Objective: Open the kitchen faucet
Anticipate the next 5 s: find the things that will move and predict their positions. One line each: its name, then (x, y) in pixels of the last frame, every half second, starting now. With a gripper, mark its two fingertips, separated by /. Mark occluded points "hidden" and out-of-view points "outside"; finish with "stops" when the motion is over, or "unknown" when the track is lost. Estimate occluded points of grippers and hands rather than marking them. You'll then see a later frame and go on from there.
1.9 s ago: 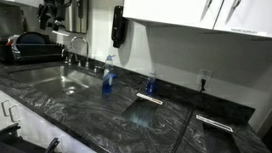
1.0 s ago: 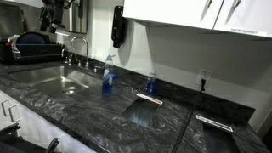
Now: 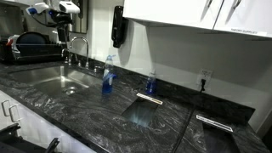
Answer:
gripper: (65, 47)/(68, 41) (61, 48)/(66, 41) (62, 48)/(68, 41) (79, 58)/(85, 51) (82, 58)/(87, 51) (87, 61)/(92, 53) (88, 62)/(93, 55) (91, 63)/(96, 56) (96, 63)/(101, 56) (97, 65)/(103, 58) (98, 66)/(103, 60)

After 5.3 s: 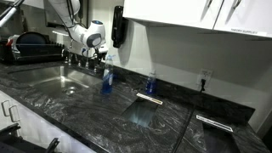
gripper: (99, 66)/(104, 60) (100, 67)/(105, 61) (103, 70)/(107, 64) (101, 71)/(105, 65) (102, 70)/(106, 65) (106, 67)/(107, 65) (106, 67)/(107, 66) (105, 67)/(105, 66) (102, 67)/(104, 66) (99, 67)/(101, 66) (94, 68)/(96, 67)

